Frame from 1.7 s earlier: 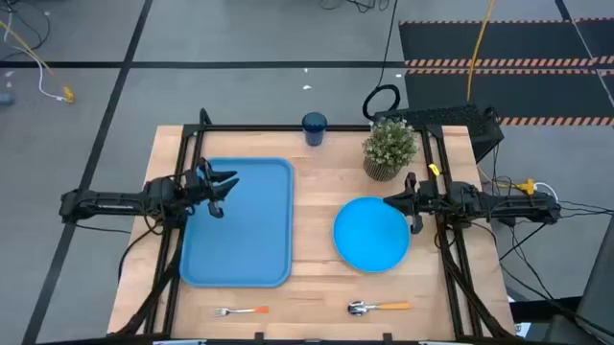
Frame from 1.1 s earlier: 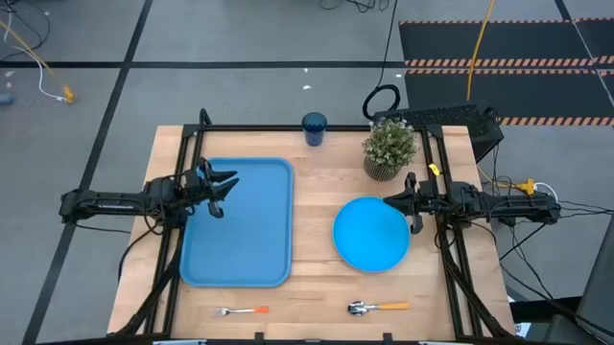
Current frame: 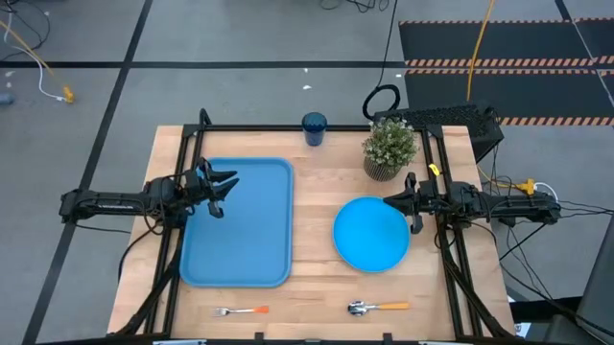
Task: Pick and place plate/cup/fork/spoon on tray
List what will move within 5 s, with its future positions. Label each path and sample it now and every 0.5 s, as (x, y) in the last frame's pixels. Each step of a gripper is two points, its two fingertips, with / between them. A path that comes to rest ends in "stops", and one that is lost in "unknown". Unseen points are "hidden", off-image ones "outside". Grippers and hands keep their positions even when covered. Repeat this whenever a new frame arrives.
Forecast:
robot's left gripper: (237, 173)/(239, 180) (237, 173)/(239, 180) (237, 173)/(239, 179) (232, 168)/(233, 174) (227, 149)/(231, 157) (251, 167)/(254, 176) (266, 180)/(268, 189) stops
robot's right gripper: (382, 202)/(382, 202) (382, 202)/(382, 202) (383, 202)/(383, 202) (399, 169)/(400, 167) (371, 155)/(374, 149) (370, 194)/(372, 187) (399, 213)/(404, 209) (404, 219)/(409, 216) (402, 217)/(408, 214) (394, 220)/(401, 215) (386, 222)/(391, 217)

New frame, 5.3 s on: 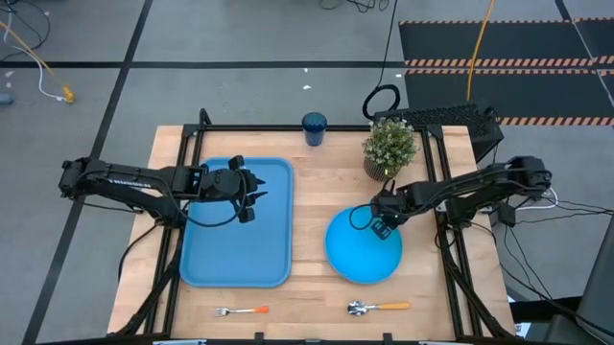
round blue plate: (364, 244) (345, 233) (320, 217) (286, 217) (249, 212) (243, 217) (247, 218) stops
robot's left gripper: (265, 183)/(267, 192) (265, 182)/(267, 191) (268, 182)/(269, 192) (241, 158)/(244, 168) (232, 163)/(234, 173) (236, 168)/(238, 178) stops
robot's right gripper: (388, 221)/(389, 220) (366, 210)/(366, 210) (337, 181)/(337, 181) (294, 180)/(294, 180) (263, 176)/(263, 176) (259, 182)/(259, 182) (258, 185)/(260, 181) (278, 197)/(280, 188) (286, 210)/(284, 200) (295, 217)/(294, 207) (283, 216)/(283, 206)

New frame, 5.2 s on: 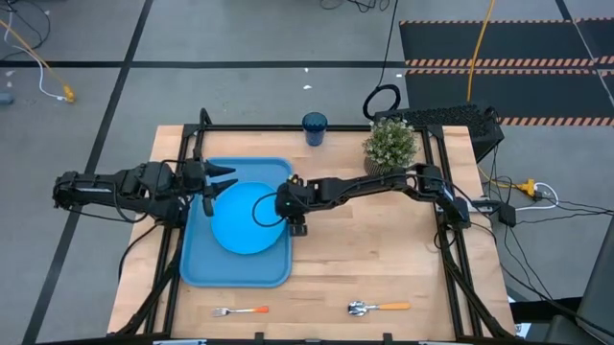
robot's right gripper: (284, 216)/(284, 206) (292, 217)/(292, 207) (286, 223)/(287, 213) (281, 222)/(281, 213) (276, 221)/(277, 211) (287, 218)/(288, 209) (282, 217)/(283, 208) (279, 218)/(280, 209) (293, 193)/(294, 183) (302, 206)/(297, 197) (295, 200)/(289, 193)

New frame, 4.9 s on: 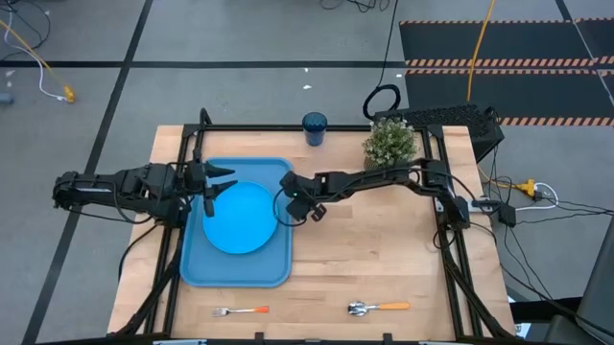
round blue plate: (240, 218) (240, 218) (245, 215) (264, 205) (277, 203) (287, 206) (301, 206) (308, 210) (315, 214) stops
rectangular blue tray: (238, 221) (238, 221) (243, 219) (261, 211) (277, 210) (288, 214) (300, 215) (305, 219) (310, 223) stops
translucent blue cup: (315, 128) (315, 128) (315, 128) (318, 129) (326, 130) stops
robot's left gripper: (236, 172)/(238, 181) (236, 172)/(238, 182) (235, 173)/(238, 182) (235, 173)/(238, 182) (236, 171)/(238, 181) (236, 174)/(238, 183) (237, 182)/(238, 191) (237, 187)/(238, 196) stops
robot's right gripper: (294, 202)/(288, 195) (293, 201)/(287, 196) (298, 201)/(296, 199) (321, 208)/(320, 207) (325, 227)/(324, 225) (331, 244)/(330, 242) (334, 262)/(334, 261) (335, 268)/(335, 267) (331, 275)/(331, 272) (336, 274)/(336, 264) (364, 251)/(372, 246)

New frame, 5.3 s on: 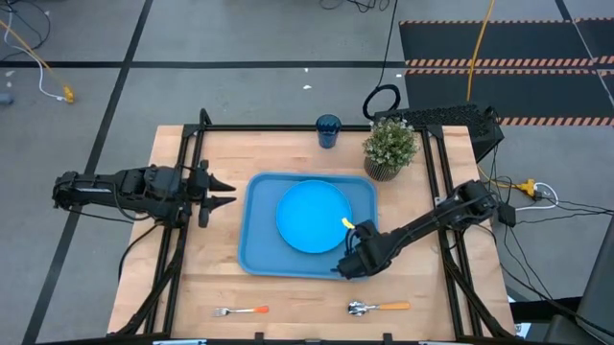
robot's left gripper: (236, 190)/(237, 199) (236, 191)/(236, 200) (236, 192)/(236, 201) (236, 193)/(236, 202) (236, 193)/(236, 202) (236, 193)/(236, 202) (237, 193)/(237, 202) (250, 194)/(251, 203) (247, 182)/(250, 190) (252, 187)/(255, 194) (255, 184)/(258, 191)
robot's right gripper: (371, 245)/(380, 241) (371, 248)/(380, 244) (370, 248)/(377, 244) (366, 253)/(373, 251) (367, 254)/(375, 253) (366, 243)/(376, 241) (347, 220)/(356, 214) (332, 212)/(338, 203) (336, 200)/(341, 191) (354, 196)/(356, 186) (351, 186)/(354, 176)

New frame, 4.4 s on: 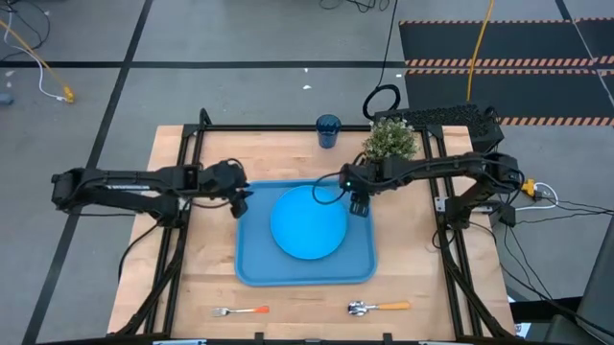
round blue plate: (308, 222) (308, 222) (308, 222) (308, 222) (307, 220) (308, 218) (310, 214) stops
robot's left gripper: (250, 186)/(253, 193) (255, 182)/(258, 189) (258, 191)/(260, 198) (258, 195)/(260, 202) (258, 192)/(260, 199) (256, 192)/(258, 199) (260, 185)/(262, 192) stops
robot's right gripper: (353, 195)/(356, 185) (351, 184)/(353, 175) (350, 190)/(352, 181) (350, 206)/(351, 197) (348, 205)/(349, 196) (348, 199)/(350, 191) stops

